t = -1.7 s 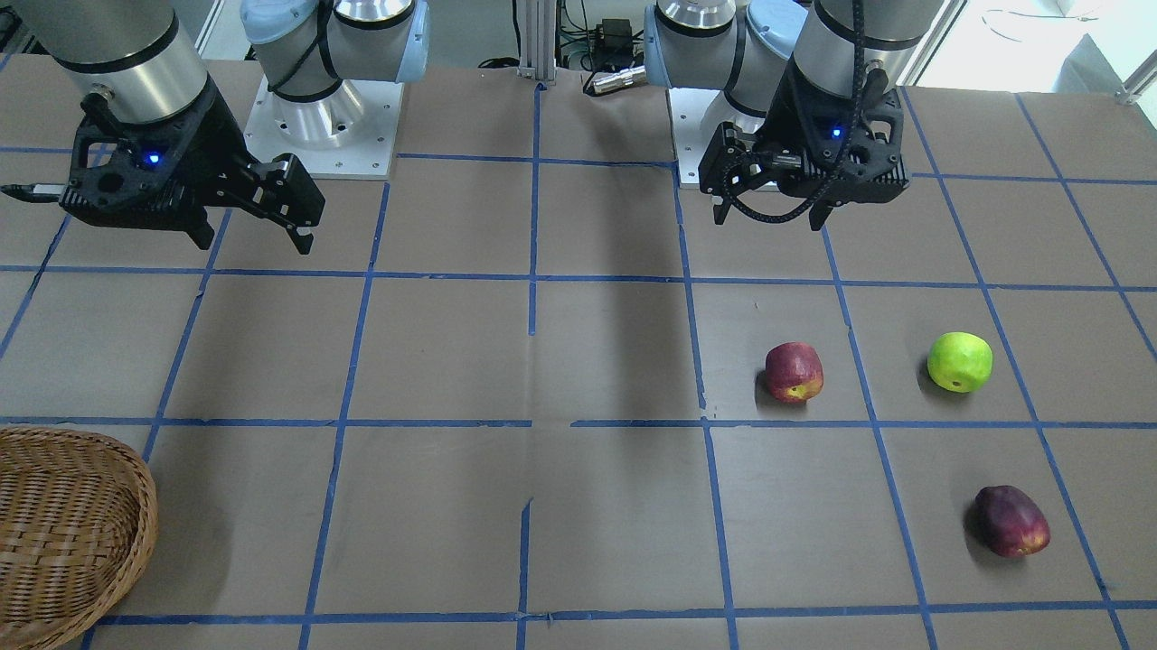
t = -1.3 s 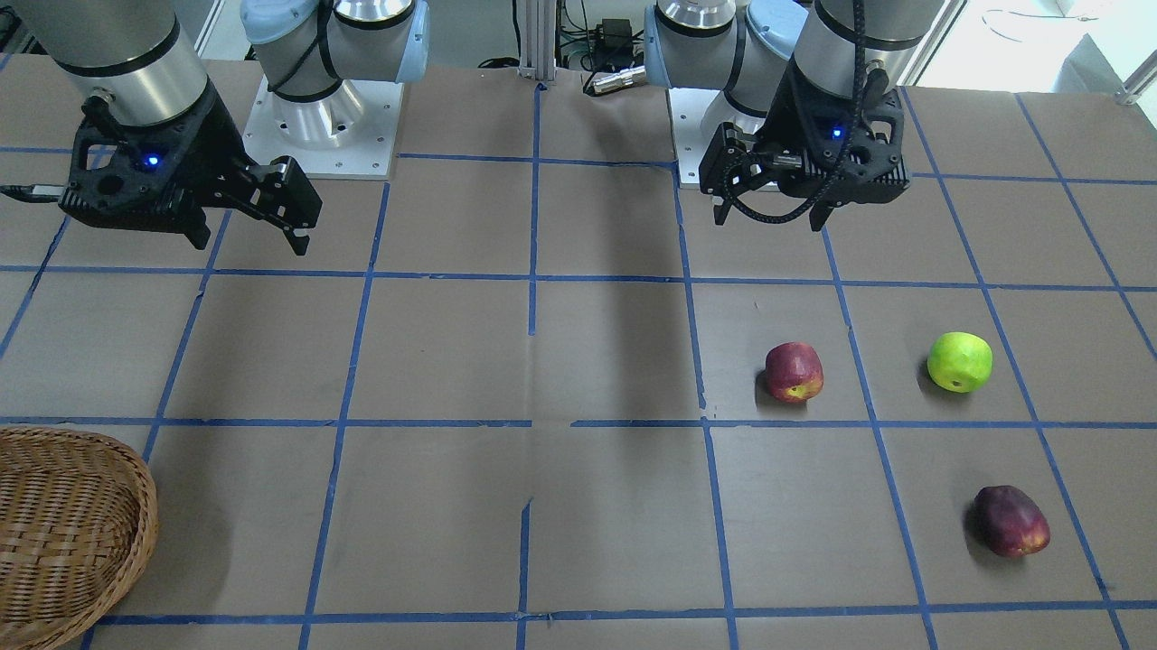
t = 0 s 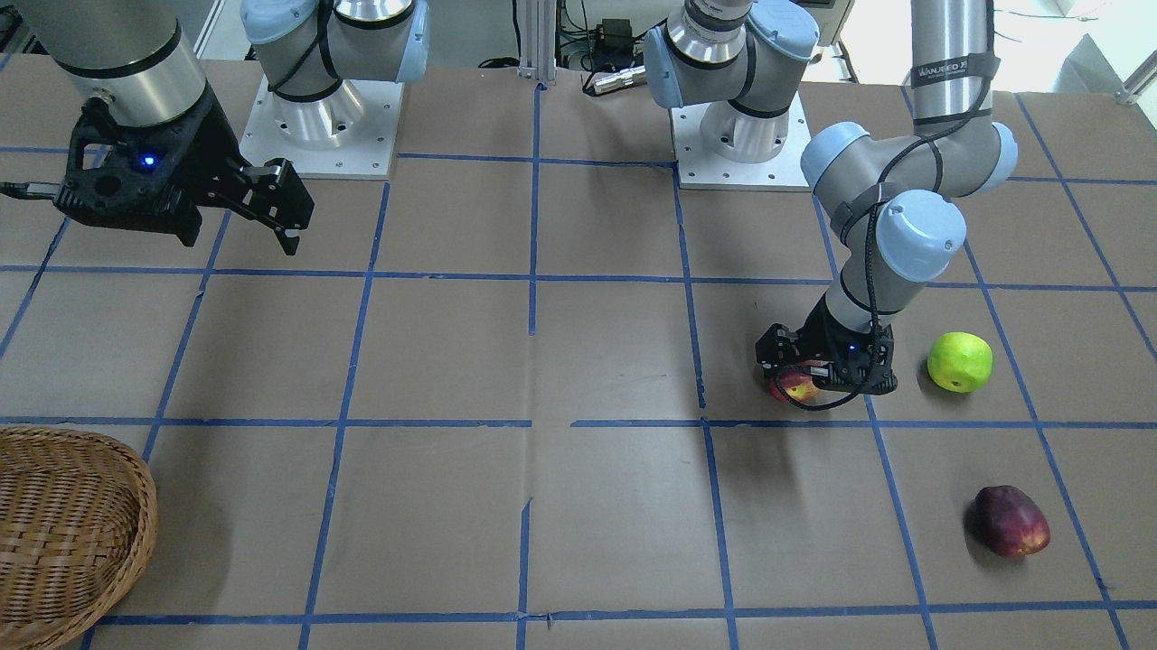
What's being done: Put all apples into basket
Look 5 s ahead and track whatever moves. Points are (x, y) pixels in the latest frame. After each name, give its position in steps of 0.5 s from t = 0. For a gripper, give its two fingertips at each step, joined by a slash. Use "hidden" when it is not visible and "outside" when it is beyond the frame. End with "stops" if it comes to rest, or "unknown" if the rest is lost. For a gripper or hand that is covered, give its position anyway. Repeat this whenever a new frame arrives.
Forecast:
red-yellow apple: (792, 372) (779, 382) (765, 391) (652, 408) (535, 418) stops
green apple: (960, 361) (960, 361) (960, 361) (960, 361) (960, 361) (960, 361) (960, 361) (960, 361) (960, 361) (950, 366) (924, 378)
robot's left gripper: (828, 380)/(767, 375) (816, 385)/(760, 380) (772, 400)/(723, 404) (600, 413)/(550, 426) (561, 415)/(501, 429) (628, 400)/(560, 412) (845, 359)/(770, 350) (994, 353)/(927, 327) (1002, 378)/(941, 355) (985, 375)/(927, 355) (977, 374)/(927, 358)
robot's right gripper: (289, 252)/(197, 245) (288, 252)/(196, 244) (288, 252)/(197, 244) (294, 255)/(205, 248) (300, 263)/(212, 256) (313, 284)/(228, 275) (412, 329)/(330, 330) (521, 346)/(449, 366) (564, 370)/(501, 395) (563, 381)/(502, 405) (563, 391)/(504, 414)

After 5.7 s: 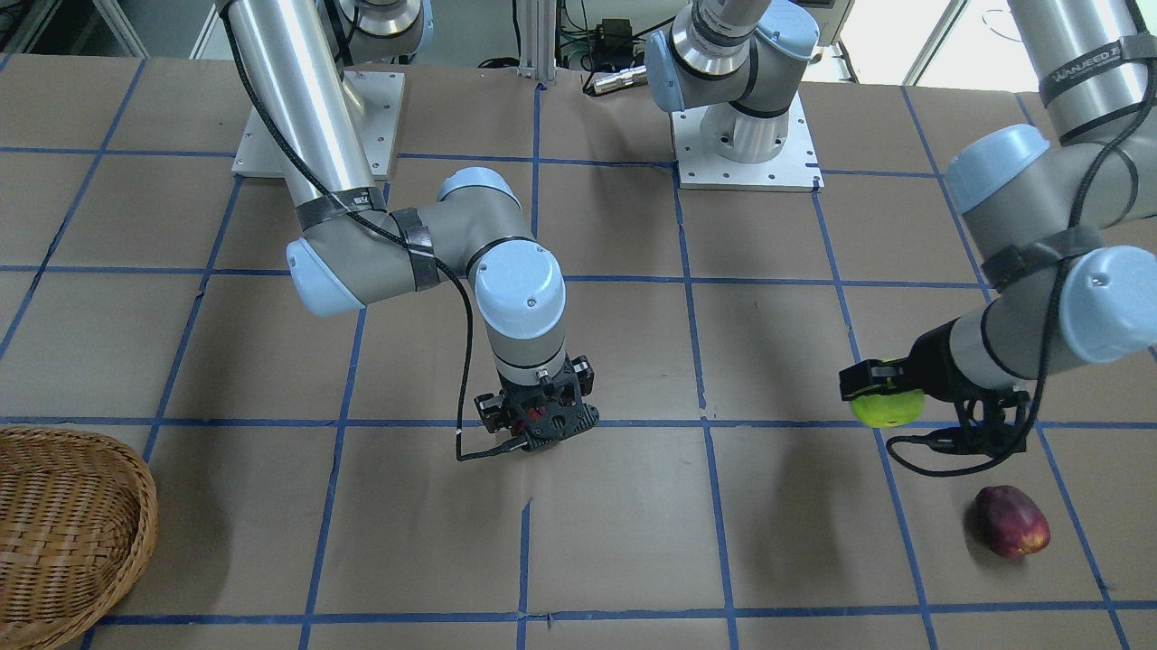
red-yellow apple: (528, 417) (428, 439) (281, 465) (43, 495) hidden hidden hidden hidden hidden hidden hidden
green apple: (886, 397) (711, 415) (569, 426) (523, 419) stops
dark red apple: (1011, 520) (1011, 520) (1011, 520) (1011, 520) (1011, 520) (1011, 520) (1011, 520) (1011, 520) (1011, 520) (1011, 520) (898, 457)
robot's left gripper: (882, 393)/(825, 396) (731, 392)/(675, 406) (560, 416)/(506, 434) (554, 412)/(493, 429) (661, 427)/(592, 446) (909, 488)/(835, 489) (1053, 528)/(979, 512) (1059, 527)/(991, 512) (1042, 536)/(977, 521) (1030, 538)/(975, 526) (954, 454)/(902, 451)
robot's right gripper: (559, 408)/(512, 427) (514, 421)/(460, 437) (313, 457)/(244, 462) (64, 498)/outside outside outside outside outside (130, 453)/(38, 463) (396, 411)/(318, 444) (503, 385)/(441, 425)

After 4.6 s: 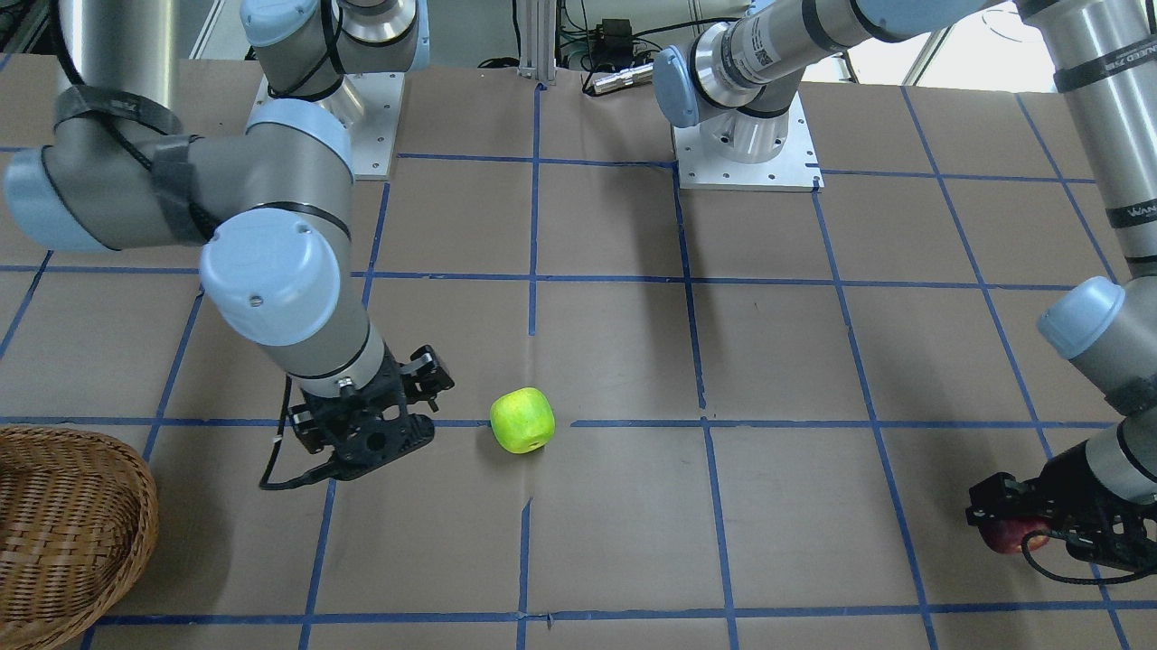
green apple: (523, 419) (523, 419) (519, 421) (508, 430) (497, 439) (274, 474) (46, 510) (4, 520) (9, 525) (14, 529) (16, 531)
dark red apple: (1011, 520) (870, 441) (749, 381) (678, 369) (607, 356) (571, 377) (536, 398) (526, 397) stops
robot's left gripper: (1024, 530)/(969, 518) (927, 436)/(875, 436) (734, 372)/(684, 386) (652, 356)/(604, 375) (593, 350)/(545, 370) (563, 368)/(514, 385) (554, 400)/(502, 416) (574, 389)/(511, 405) (658, 288)/(580, 288) (763, 241)/(678, 227) (826, 225)/(738, 220)
robot's right gripper: (426, 405)/(352, 441) (513, 383)/(453, 423) (541, 406)/(486, 446) (539, 420)/(489, 455) (485, 443)/(431, 473) (288, 490)/(214, 508) (88, 518)/(2, 522) (34, 531)/outside (10, 533)/outside (34, 532)/outside (265, 452)/(174, 470)

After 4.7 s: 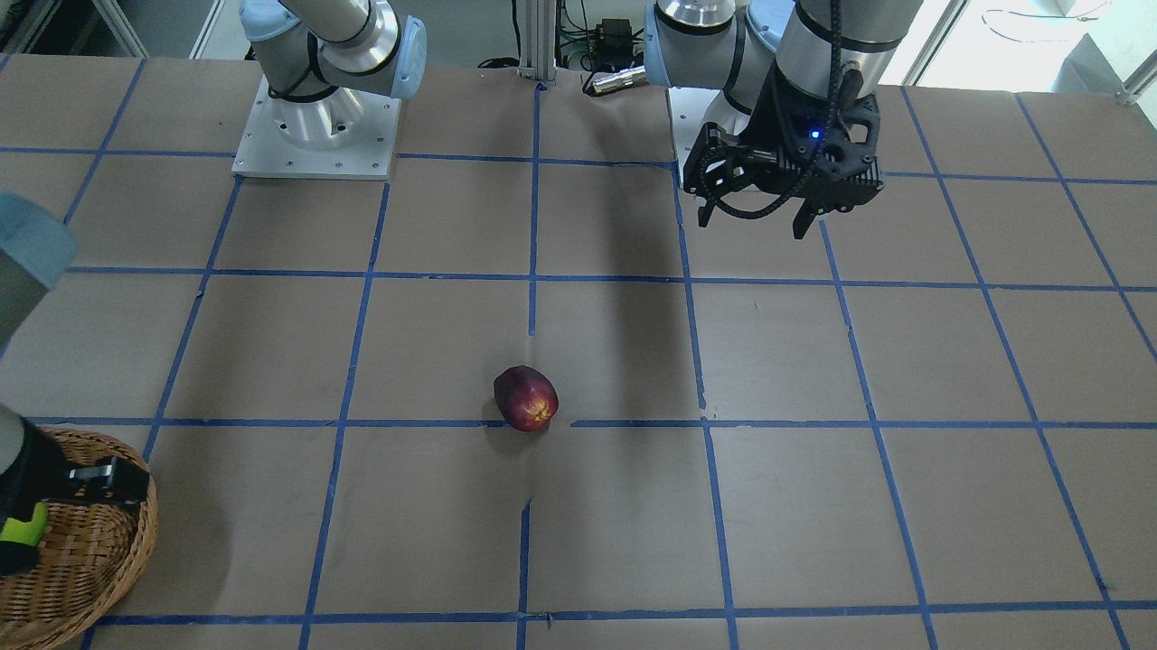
dark red apple: (526, 397) (526, 397) (526, 397) (526, 397) (526, 397) (526, 397) (490, 414) (423, 444) (333, 476) (167, 509) (41, 535)
robot's left gripper: (793, 233)/(707, 223) (833, 222)/(746, 220) (833, 219)/(747, 221) (833, 220)/(747, 222) stops
robot's right gripper: (130, 506)/(33, 514) (367, 409)/(283, 433) (485, 363)/(413, 396) (530, 359)/(467, 393) (544, 373)/(487, 407) (553, 378)/(498, 412) (552, 390)/(506, 421) (524, 411)/(475, 440) (310, 486)/(239, 503) (122, 538)/(46, 540) (70, 542)/outside

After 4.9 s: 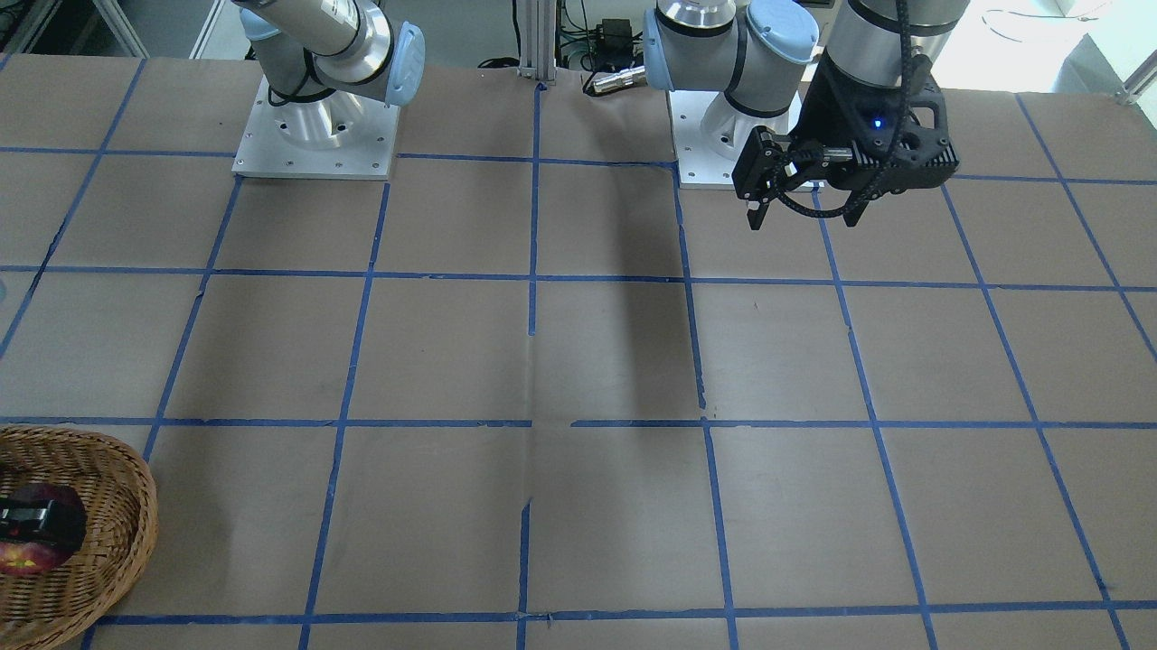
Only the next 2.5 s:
dark red apple: (38, 534) (52, 539) (67, 543) (80, 547) stops
robot's right gripper: (79, 544)/(5, 544) (73, 540)/(4, 538) (74, 537)/outside (87, 422)/outside (235, 295)/(137, 291) (317, 247)/(225, 240)

